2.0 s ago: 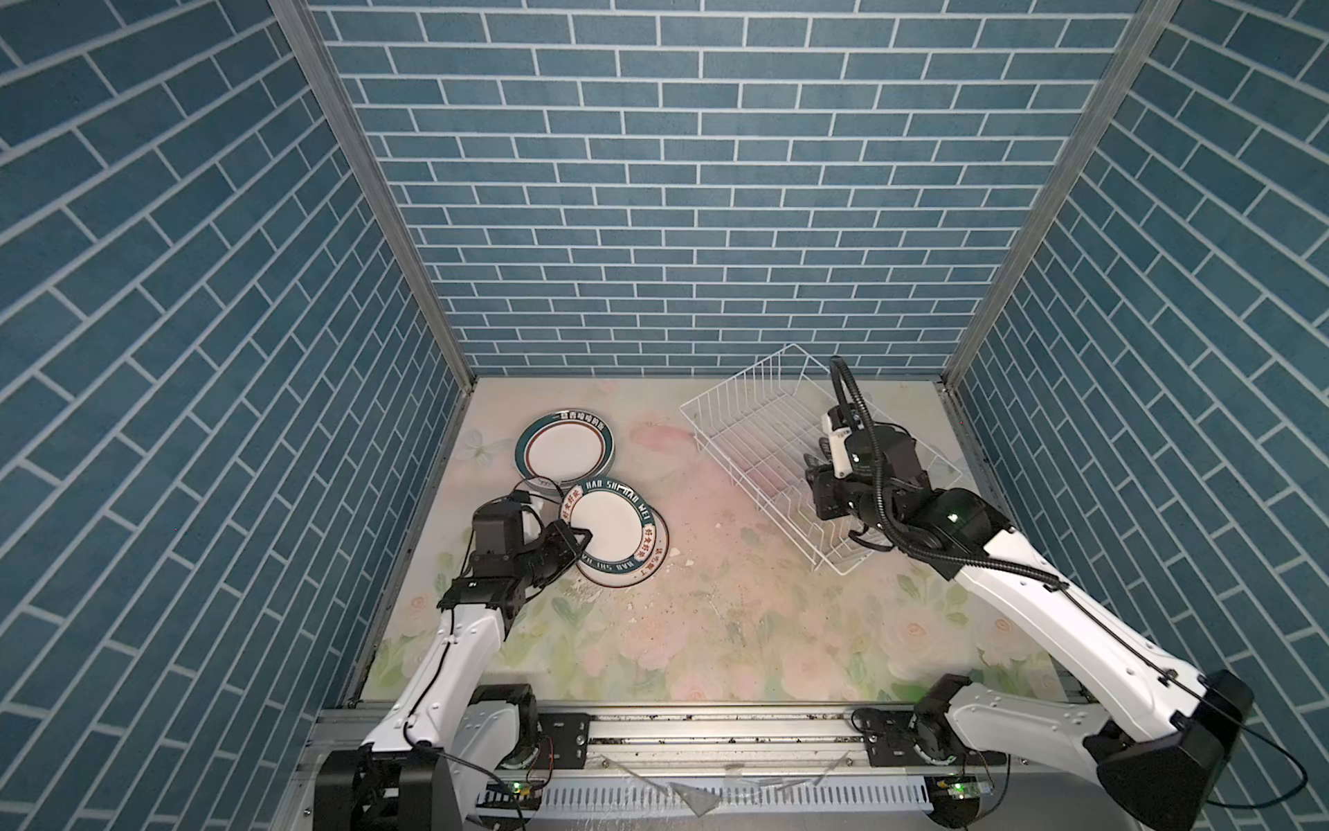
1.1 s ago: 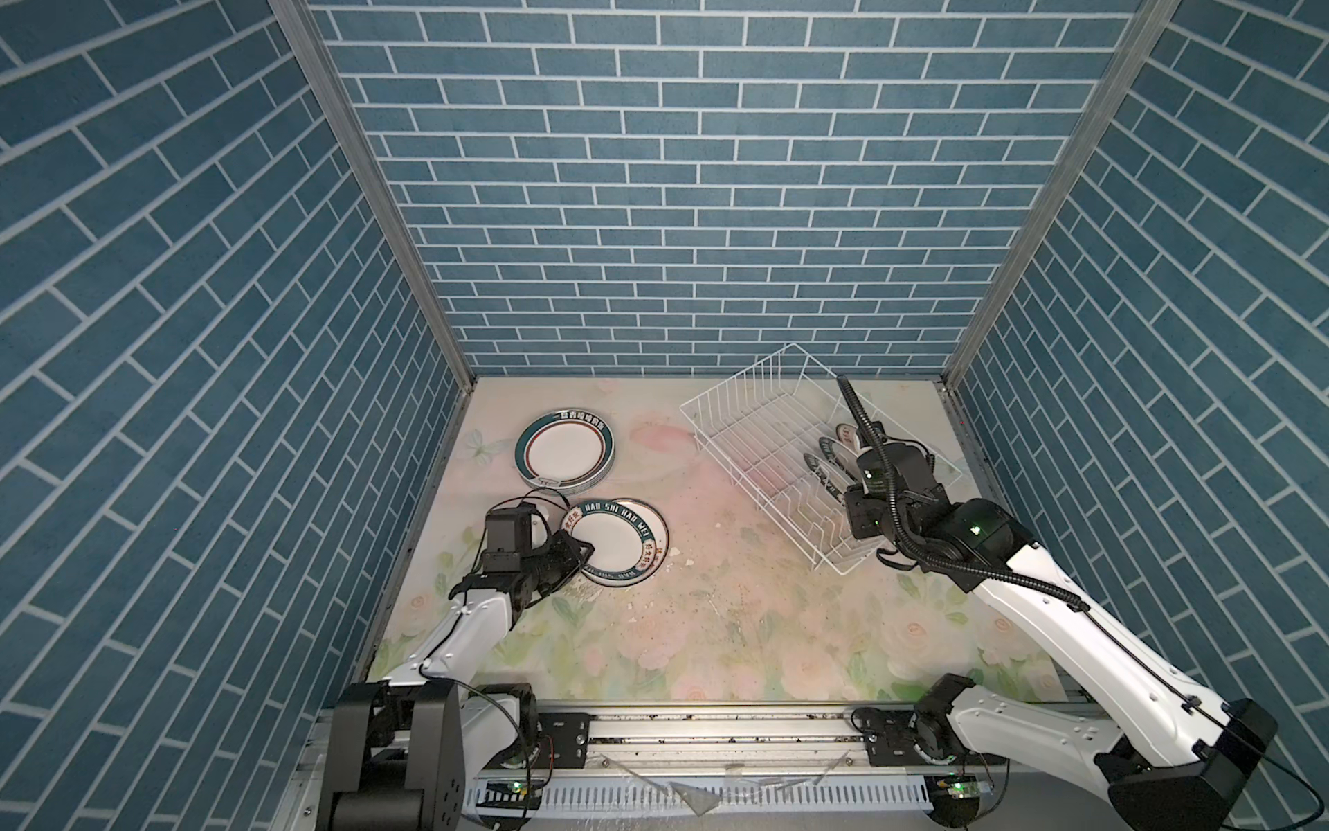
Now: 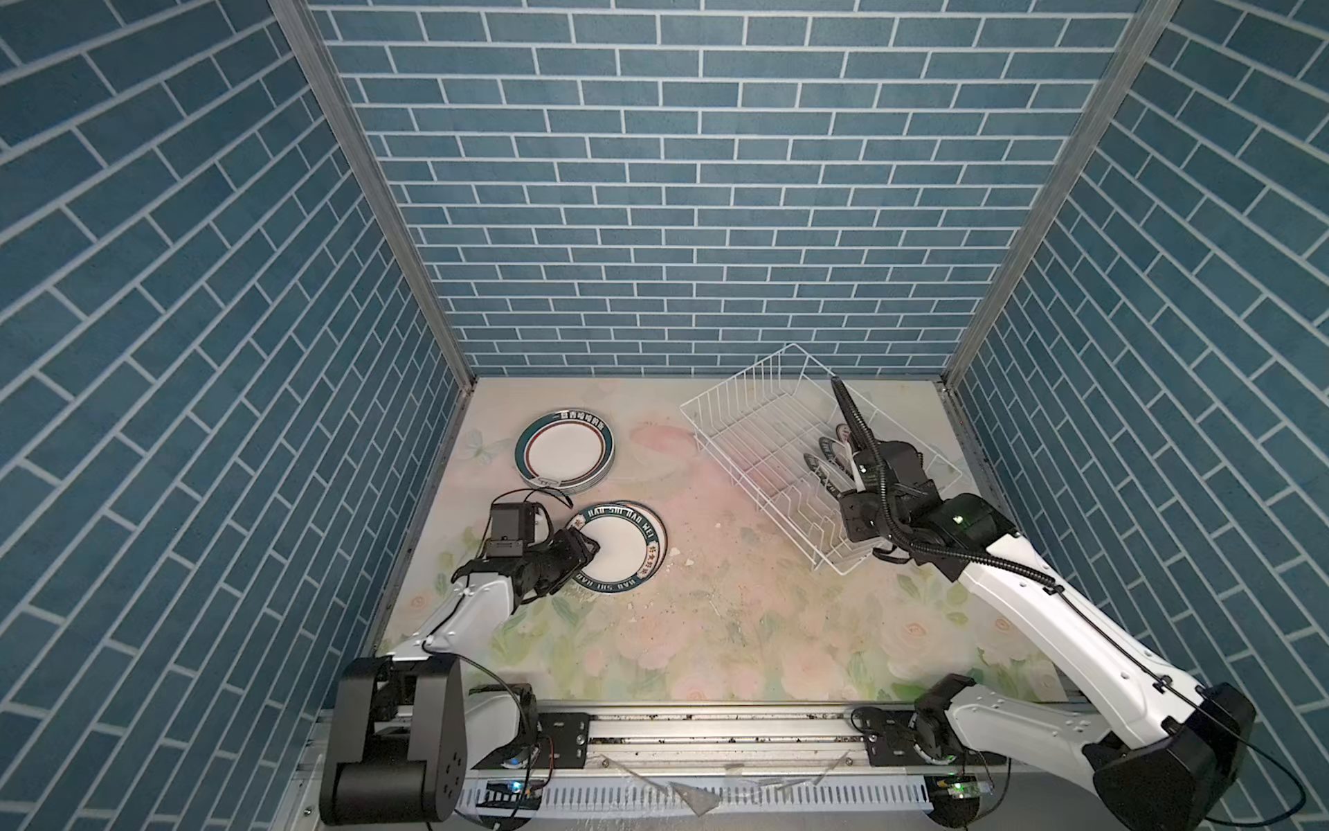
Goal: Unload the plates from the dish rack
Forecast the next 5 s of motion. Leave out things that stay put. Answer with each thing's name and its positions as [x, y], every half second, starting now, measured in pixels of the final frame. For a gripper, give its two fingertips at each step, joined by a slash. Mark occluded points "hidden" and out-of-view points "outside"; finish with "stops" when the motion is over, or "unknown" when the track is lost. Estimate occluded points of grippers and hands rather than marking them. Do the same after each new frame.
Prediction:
robot's left gripper: [577, 565]/[597, 546] [570, 572]/[596, 552] [565, 574]/[594, 553] [571, 568]/[602, 549] [551, 548]/[590, 529] [533, 531]/[583, 510] [529, 528]/[579, 506] [526, 530]/[576, 507] [530, 537]/[578, 513] stops
robot's right gripper: [848, 502]/[871, 496] [843, 503]/[865, 498] [841, 505]/[864, 499] [840, 506]/[862, 500] [837, 502]/[859, 496] [831, 491]/[850, 483] [833, 489]/[851, 481] [838, 481]/[848, 475] [847, 474]/[851, 472] stops

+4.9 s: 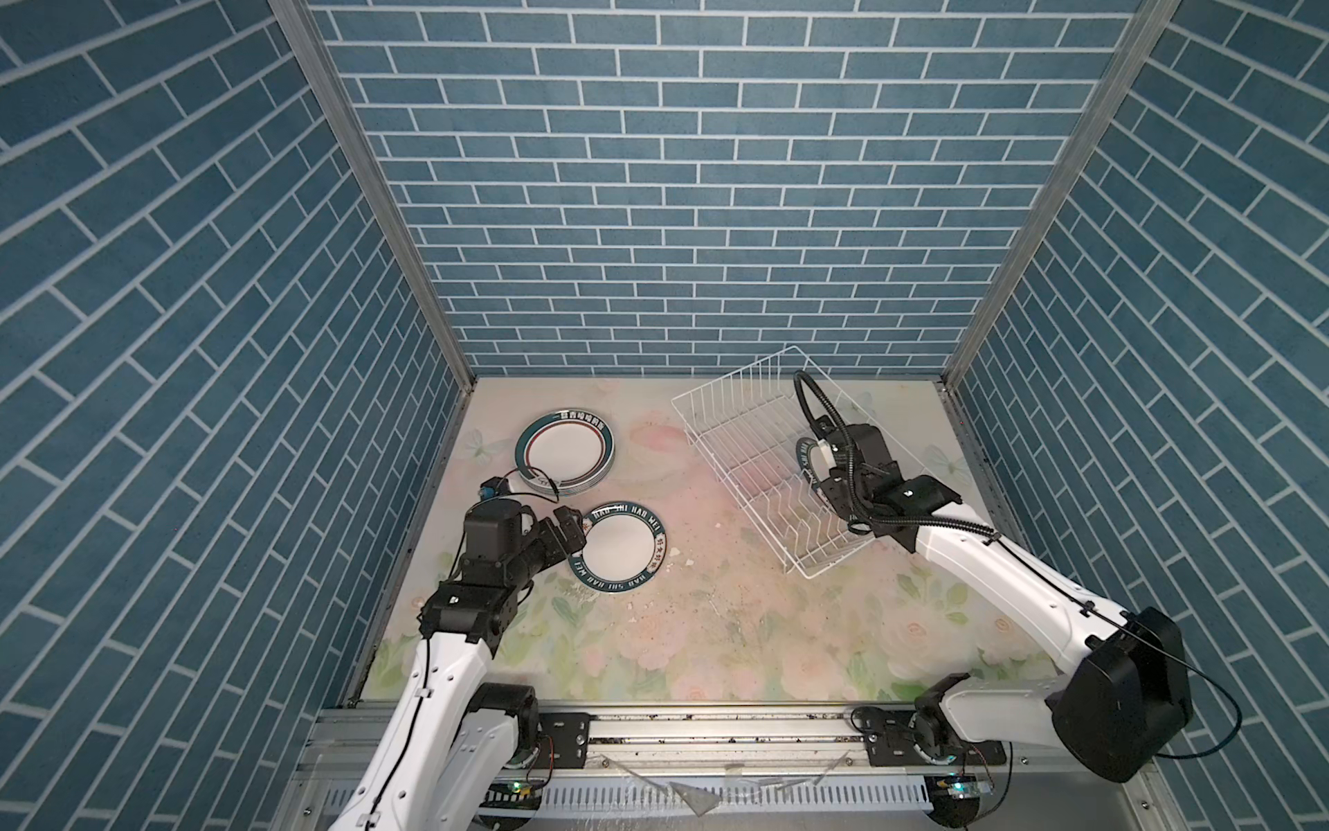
green-rimmed lettered plate: [822, 472] [805, 458] [800, 439] [738, 456] [695, 471] [671, 479] [665, 481] [658, 486] [648, 497] [617, 507] [613, 523]
robot's left gripper: [533, 538]/[580, 515] [539, 542]/[585, 519] [561, 522]/[602, 504] [595, 499]/[629, 489] [615, 491]/[642, 484] [629, 489]/[640, 486] [635, 488]/[638, 487] [629, 496]/[631, 496] [618, 505]/[620, 504] [589, 518]/[591, 516] [582, 538]/[585, 537]
robot's right gripper: [845, 471]/[847, 470] [831, 458]/[833, 456] [835, 441]/[838, 440] [774, 461]/[776, 461] [719, 480]/[721, 481] [705, 478]/[707, 478] [699, 477]/[700, 478] [693, 475]/[699, 477] [736, 471]/[748, 471] [806, 473]/[825, 470] [833, 478]/[854, 475]

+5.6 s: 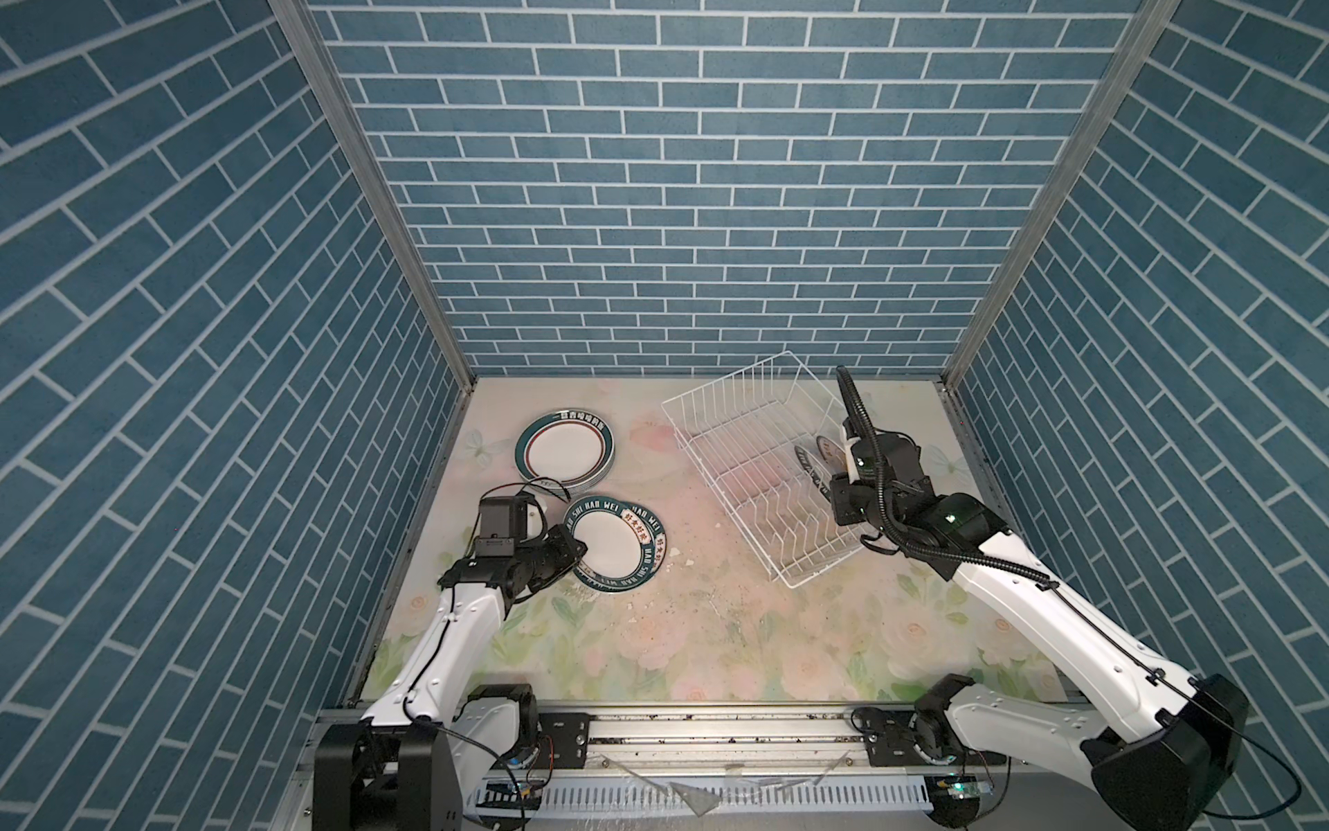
robot's left gripper: [582, 549]/[586, 546] [576, 563]/[594, 549] [569, 567]/[593, 550] [564, 566]/[593, 549] [553, 542]/[591, 523] [537, 532]/[584, 511] [535, 532]/[582, 510] stops

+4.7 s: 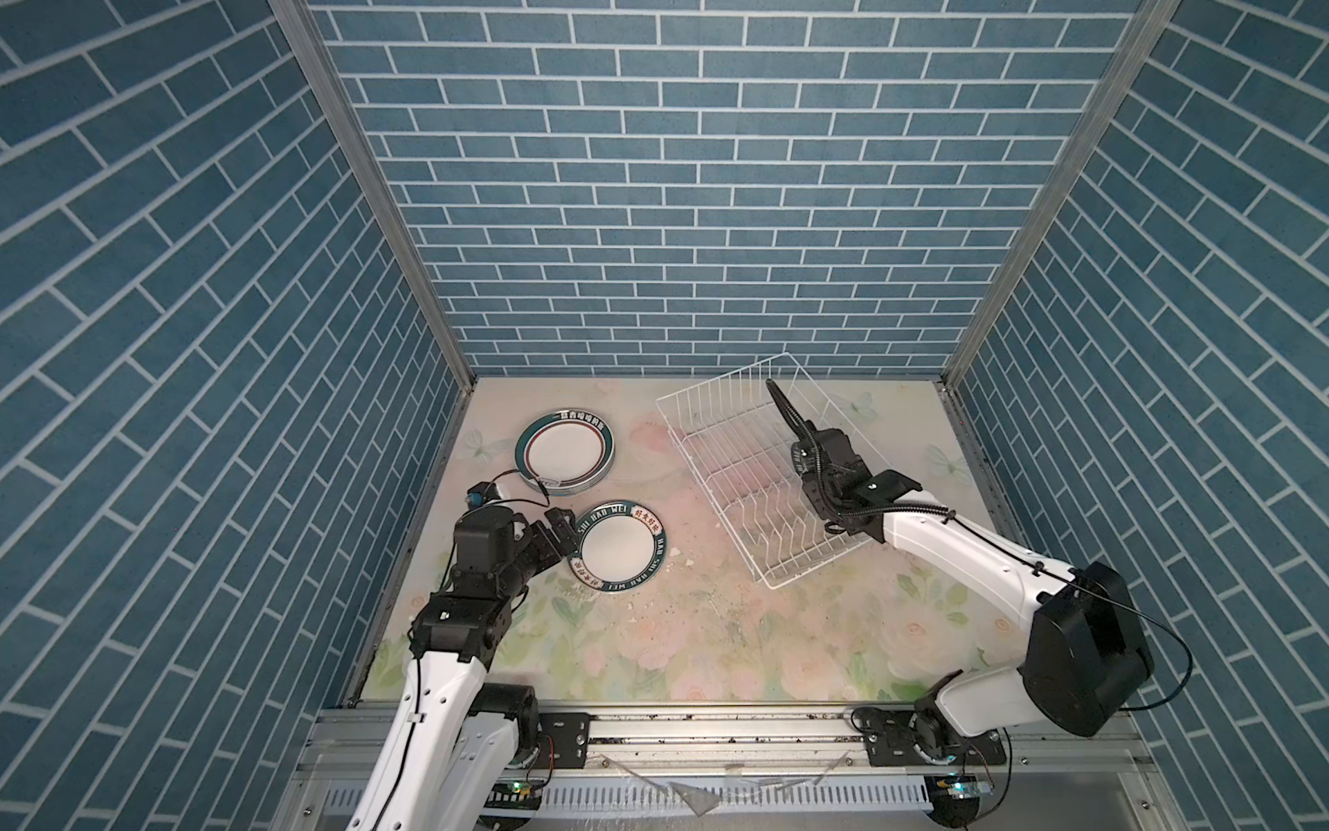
green-rimmed lettered plate: [814, 474] [810, 453] [800, 428] [770, 438] [733, 451] [696, 463] [658, 476] [648, 482] [648, 484] [621, 497] [606, 524]
robot's left gripper: [526, 540]/[572, 514] [531, 541]/[577, 517] [542, 538]/[587, 517] [562, 517]/[602, 502] [577, 502]/[612, 490] [587, 498]/[619, 488] [599, 493]/[622, 486] [613, 492]/[619, 490] [616, 491]/[618, 490] [590, 503]/[592, 502] [574, 528]/[577, 526]
robot's right gripper: [834, 477]/[836, 475] [835, 455]/[837, 454] [828, 433]/[832, 432] [803, 448]/[806, 447] [759, 470]/[761, 469] [716, 474]/[717, 474] [693, 477]/[694, 477] [681, 481]/[683, 482] [677, 485]/[682, 487] [708, 474]/[721, 471] [794, 478]/[812, 471]

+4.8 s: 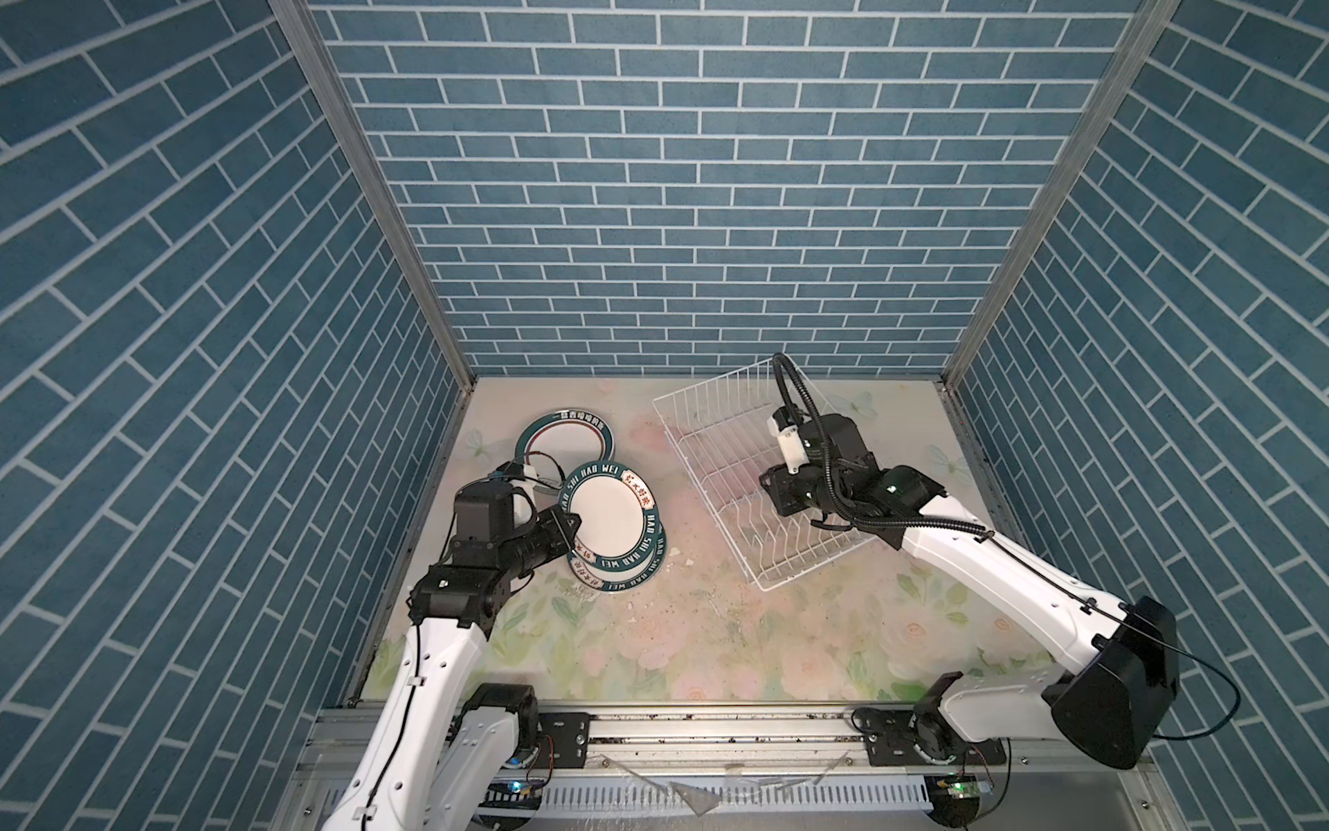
green-rimmed lettered plate: [608, 515] [602, 538] [604, 544] [604, 546] [608, 548] stops
robot's left gripper: [577, 520]/[579, 519] [574, 541]/[577, 540] [577, 547]/[580, 546] [573, 552]/[582, 547] [568, 559]/[585, 548] [565, 566]/[587, 551] [567, 567]/[593, 550] [572, 560]/[600, 542] [579, 524]/[617, 507] [565, 510]/[606, 495] [554, 515]/[597, 497]
robot's right gripper: [761, 480]/[779, 473] [818, 472]/[839, 465] [821, 477]/[841, 470] [819, 478]/[840, 471] [816, 482]/[837, 474] [813, 484]/[834, 476] [812, 485]/[832, 477] [814, 484]/[834, 477] [829, 478]/[851, 472] [833, 484]/[854, 477] [835, 488]/[854, 481]

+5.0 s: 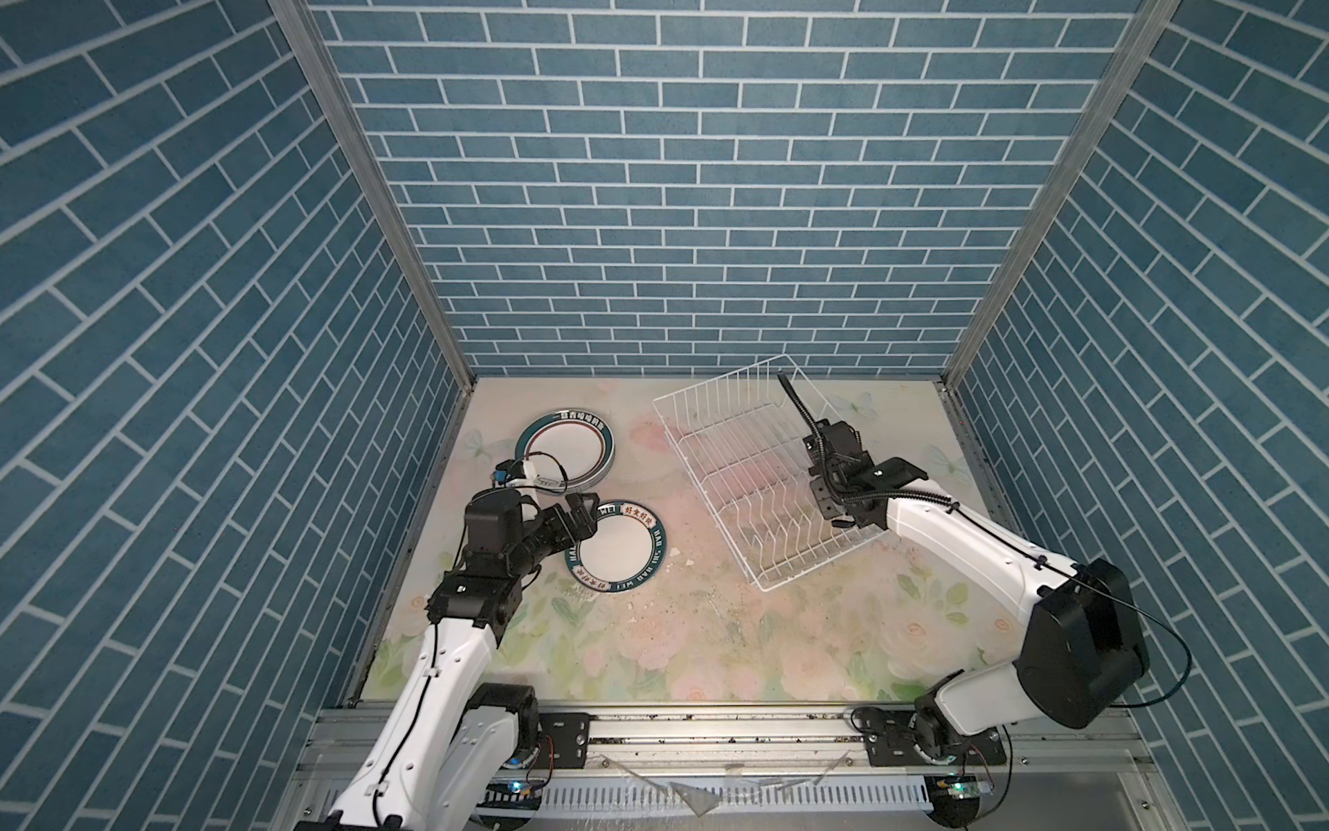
orange sunburst plate: [827, 472] [827, 472] [827, 472] [827, 474] [837, 465] [822, 443] [770, 436] [741, 438] [713, 444] [683, 450] [651, 456]
robot's left gripper: [554, 515]/[597, 497] [552, 519]/[595, 500] [552, 519]/[594, 500] [552, 519]/[594, 500] [551, 524]/[594, 505] [564, 515]/[604, 499] [593, 493]/[627, 484] [628, 486]/[660, 482] [629, 482]/[660, 479] [623, 488]/[656, 483] [609, 484]/[640, 478]
robot's right gripper: [835, 488]/[854, 481] [831, 473]/[845, 467] [842, 464]/[845, 462] [847, 471]/[849, 470] [859, 458]/[862, 457] [853, 441]/[856, 440] [806, 440]/[808, 440] [780, 443]/[782, 444] [748, 449]/[748, 451] [715, 457]/[716, 458] [684, 456]/[685, 457]

